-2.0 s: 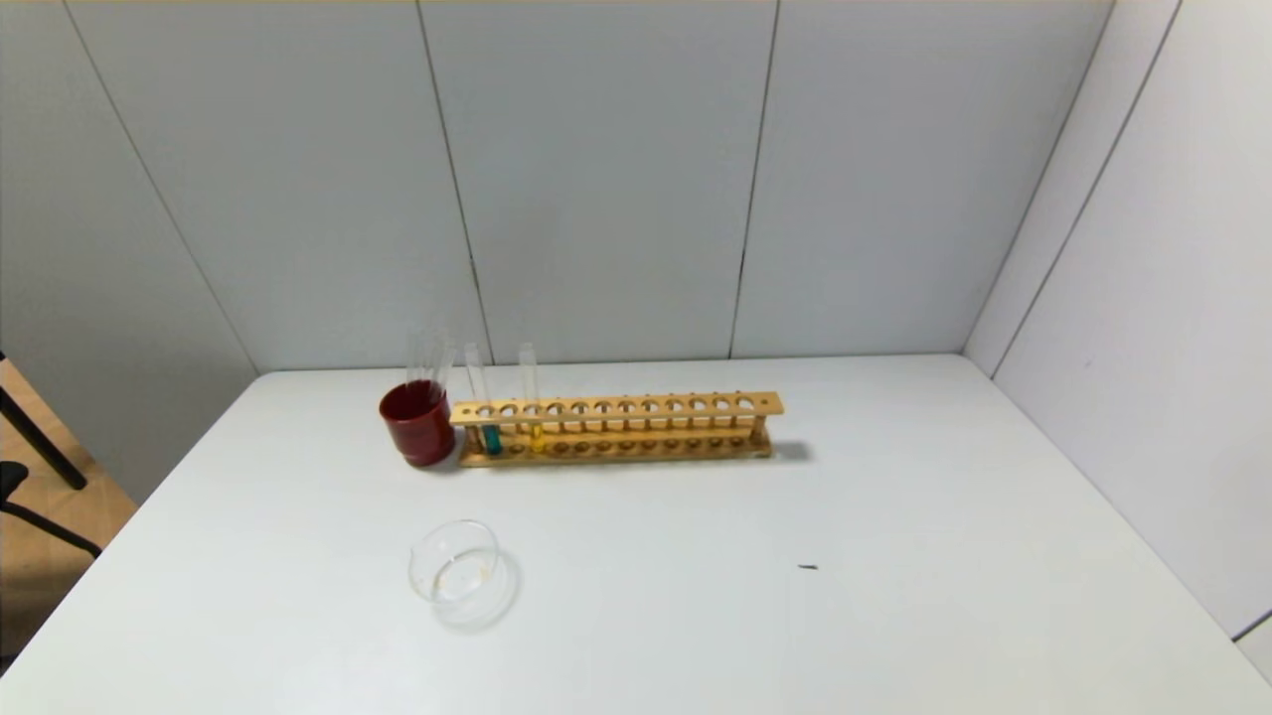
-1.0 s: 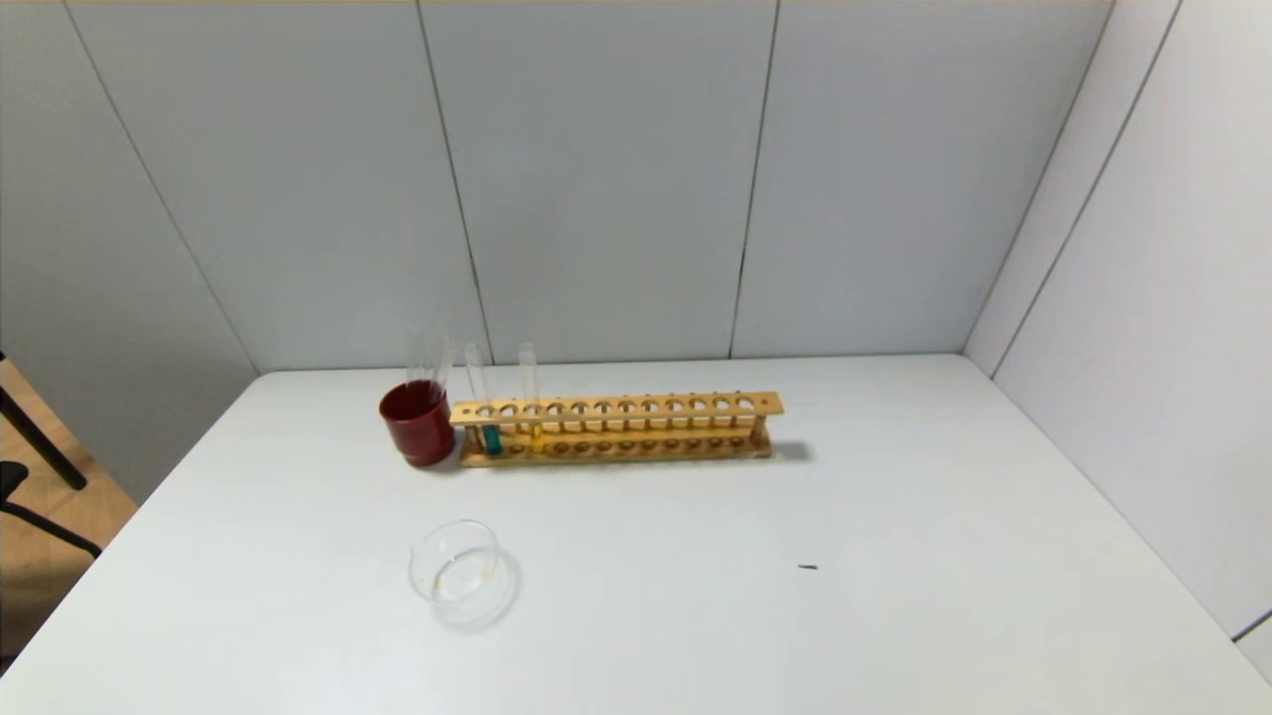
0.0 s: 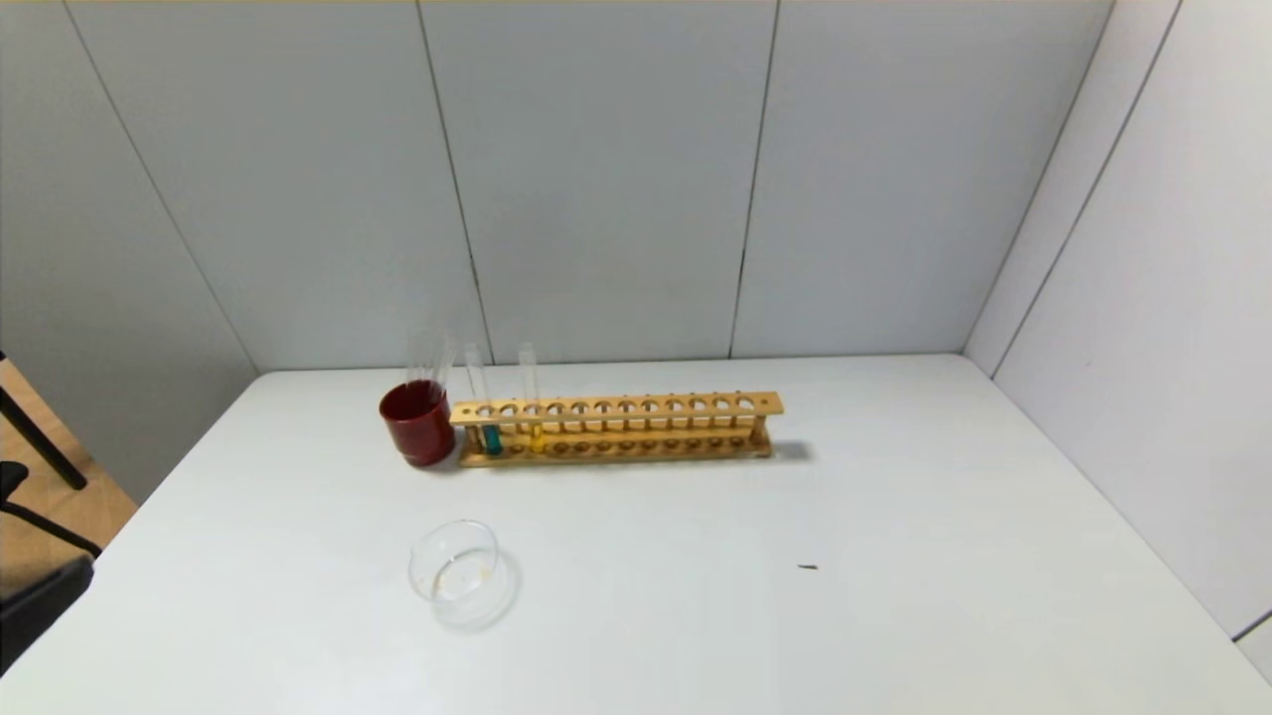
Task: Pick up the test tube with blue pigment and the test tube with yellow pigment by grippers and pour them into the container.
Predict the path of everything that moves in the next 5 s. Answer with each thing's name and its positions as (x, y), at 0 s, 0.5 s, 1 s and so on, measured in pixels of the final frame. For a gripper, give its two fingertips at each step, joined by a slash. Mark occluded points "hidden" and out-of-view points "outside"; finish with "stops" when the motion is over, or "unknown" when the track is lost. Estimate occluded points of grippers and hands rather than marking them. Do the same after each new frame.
test tube with blue pigment: (483, 399) (483, 399) (483, 399) (483, 399) (483, 399) (483, 399) (483, 399) (483, 399) (481, 396) (470, 368) (458, 341)
robot's left gripper: outside/(100, 540) (253, 352)/(349, 364) (380, 375)/(457, 380) (416, 393)/(486, 394) (430, 387)/(498, 386) (448, 386)/(514, 386) (454, 383)/(519, 382) (459, 385)/(520, 384) (486, 392)/(503, 392) (488, 388)/(498, 389) (476, 353)/(488, 353)

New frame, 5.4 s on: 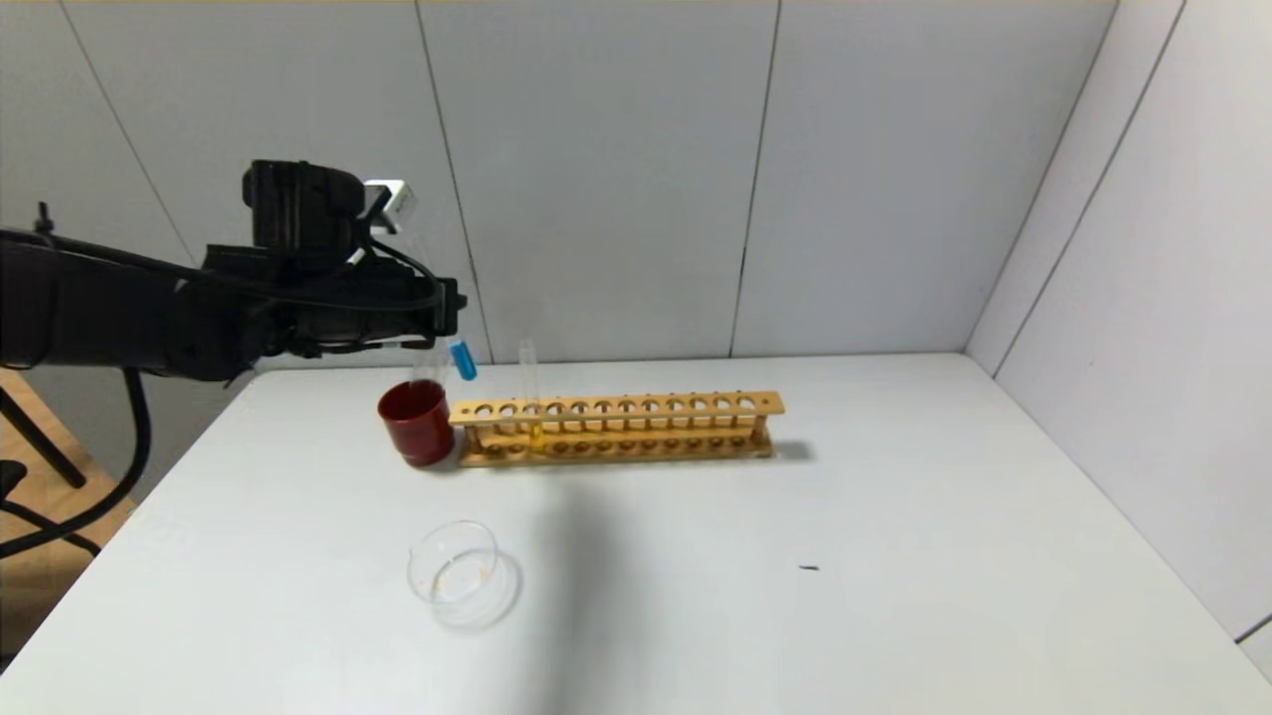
test tube with blue pigment: (449, 320) (380, 363) (351, 408) (358, 441) (367, 446) (375, 452) (380, 459) (383, 466) (393, 466) (402, 466) (408, 461)
robot's left gripper: (449, 301)/(461, 302) (387, 343)/(401, 348) (368, 425)/(379, 438) (371, 422)/(378, 438) (380, 455)/(383, 473) (390, 459)/(389, 475) (399, 455)/(396, 470) (409, 469)/(405, 483) (416, 464)/(411, 477) (422, 465)/(416, 478) (432, 459)/(426, 470)

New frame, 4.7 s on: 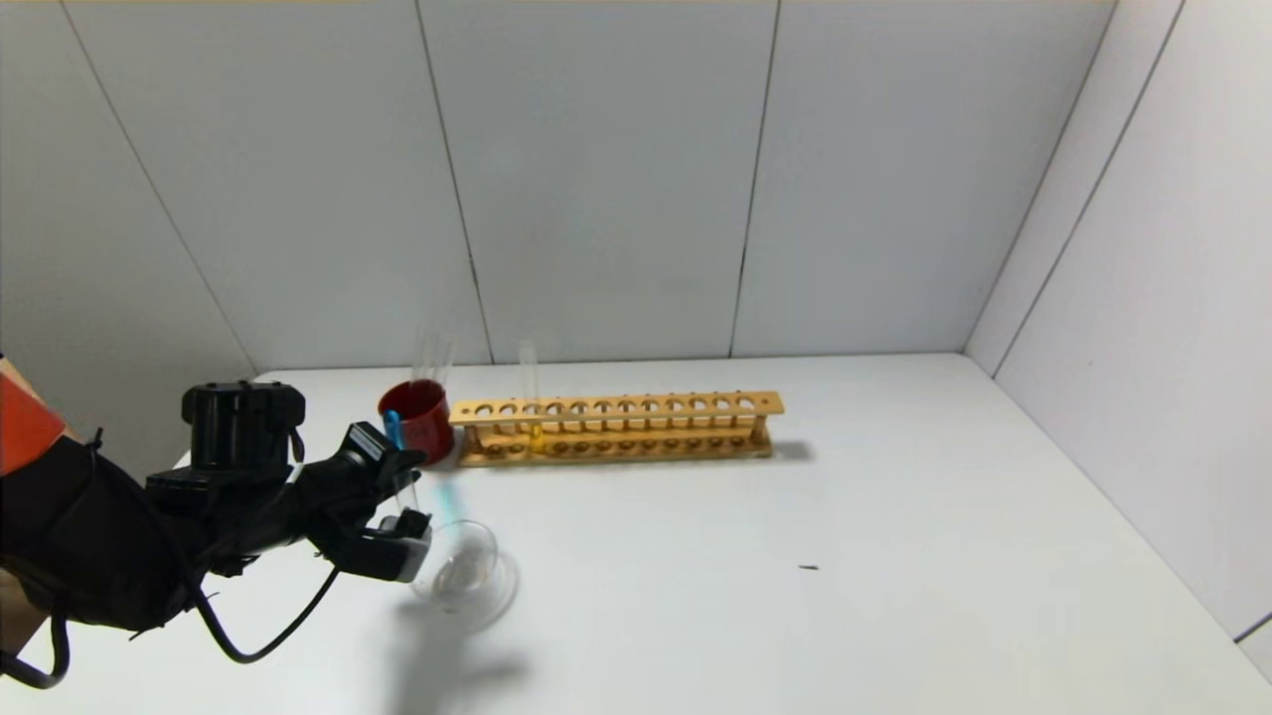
test tube with blue pigment: (403, 465) (411, 459) (411, 454) (414, 453) (421, 450) (423, 438) (420, 421) (417, 410) (394, 409) (346, 404) (327, 368)
robot's left gripper: (424, 465)/(418, 478) (433, 458)/(427, 470) (435, 454)/(429, 464) (438, 452)/(431, 463) (443, 444)/(436, 453) (447, 434)/(439, 443) (445, 422)/(437, 430) (441, 411)/(433, 419) (434, 407)/(426, 415) (359, 404)/(358, 419) (352, 366)/(364, 377)

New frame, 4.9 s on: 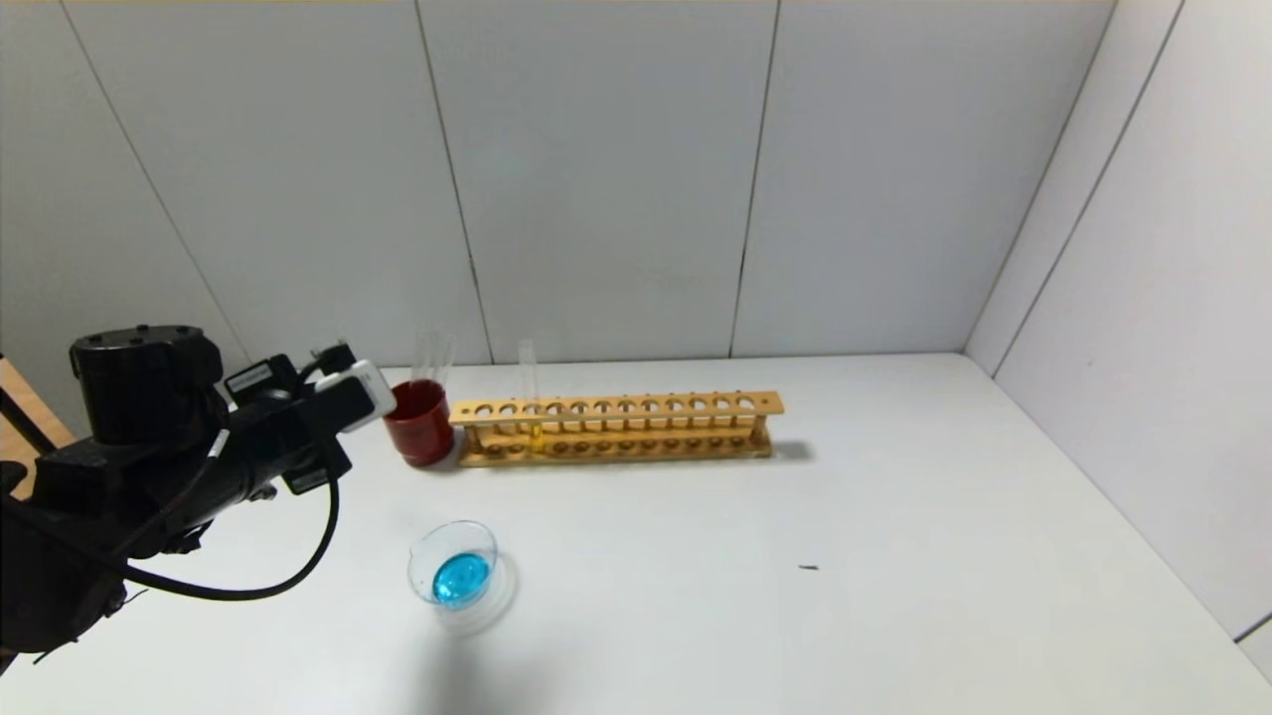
test tube with blue pigment: (330, 383) (321, 333) (330, 348) (335, 329) (359, 338) (381, 362) (395, 376) (414, 385) (426, 391) stops
robot's left gripper: (353, 389)/(361, 403) (338, 330)/(354, 335) (342, 339)/(356, 340) (342, 318)/(356, 317) (367, 330)/(380, 329) (381, 352)/(393, 351) (389, 359)/(400, 358) (379, 362)/(416, 360) (347, 330)/(420, 327) (286, 262)/(373, 257) (316, 335)/(411, 342)

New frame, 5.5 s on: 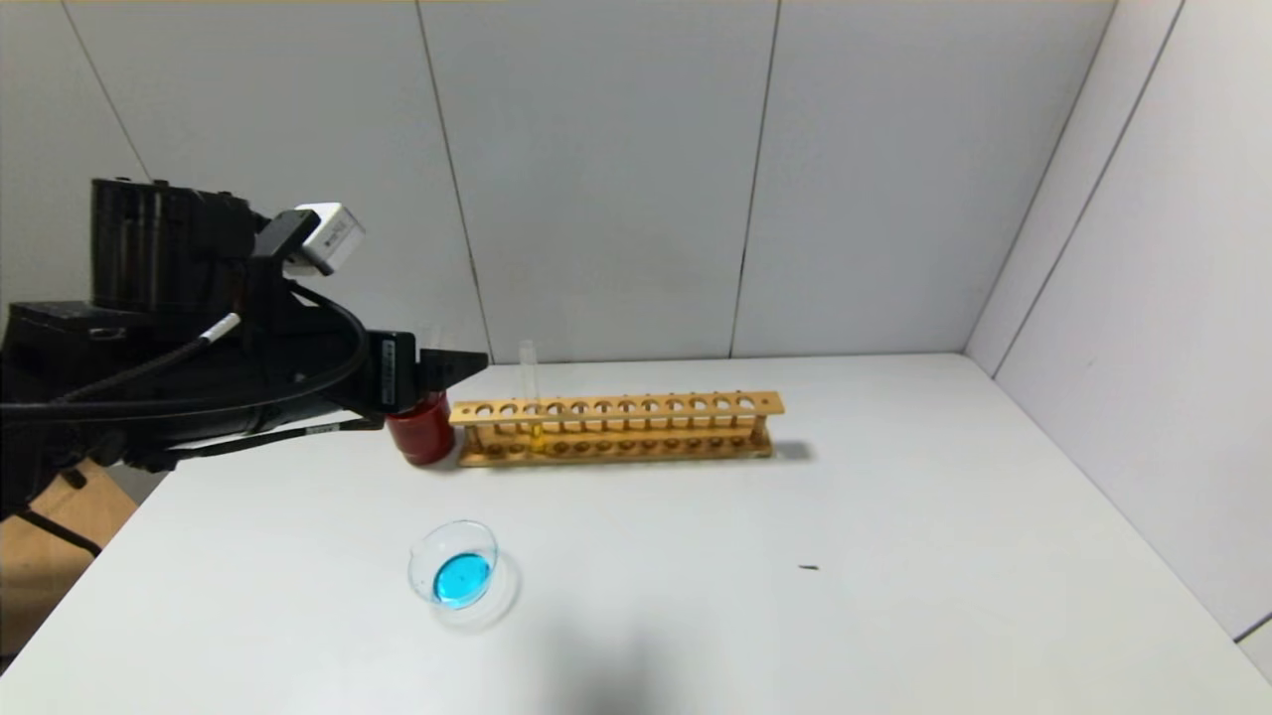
test tube with yellow pigment: (533, 397) (533, 397) (533, 397) (533, 397) (533, 397) (533, 397) (531, 387) (514, 350) (459, 323) (390, 343) (342, 383)
robot's left gripper: (392, 354)/(481, 361) (459, 377)/(537, 385) (492, 376)/(564, 383) (503, 383)/(572, 390) (510, 381)/(574, 387) (535, 387)/(552, 389) (537, 385)/(548, 386) (527, 334)/(538, 335) (480, 284)/(493, 287) (384, 351)/(398, 359) (369, 356)/(378, 370)

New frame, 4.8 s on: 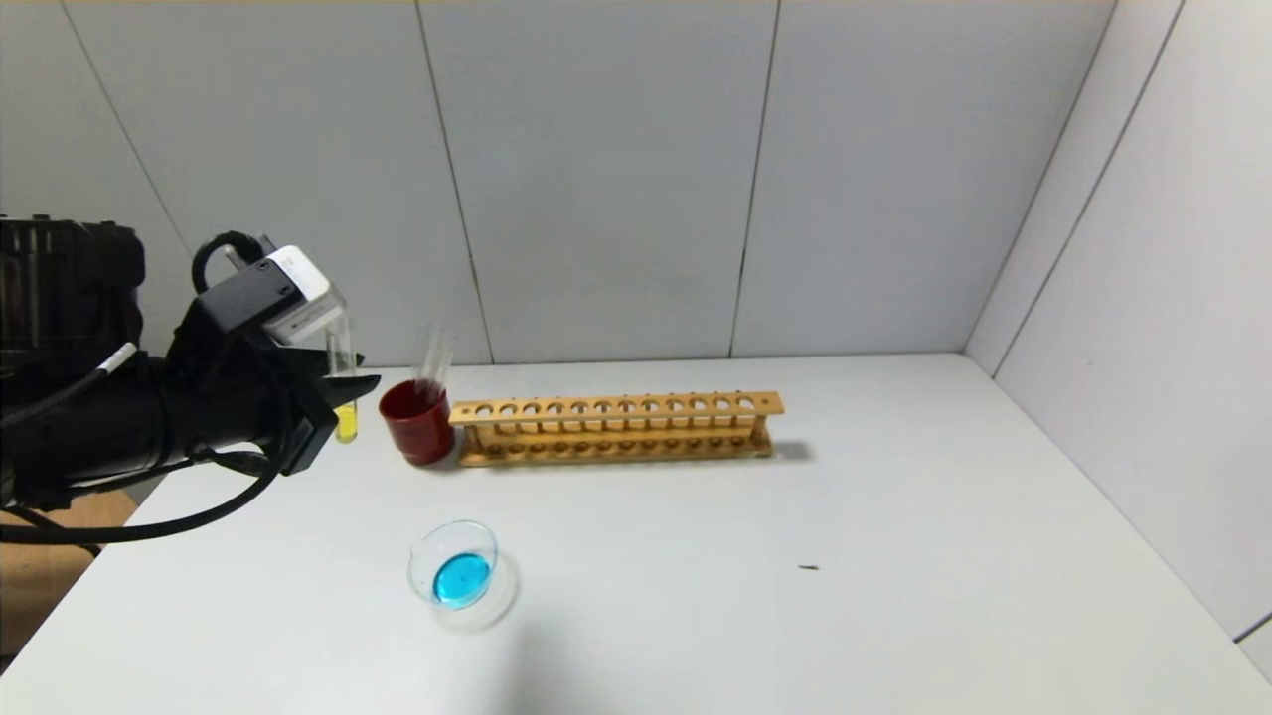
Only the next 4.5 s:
test tube with yellow pigment: (342, 373) (343, 397) (337, 454) (358, 450) (377, 454) (389, 442) (400, 437) (405, 431) (409, 425) (410, 420)
robot's left gripper: (361, 369)/(372, 382) (377, 396)/(384, 413) (367, 450)/(368, 468) (380, 447)/(379, 463) (399, 452)/(396, 466) (410, 443)/(407, 455) (420, 441)/(416, 452) (424, 426)/(419, 437) (431, 423)/(425, 433) (430, 417)/(424, 427)

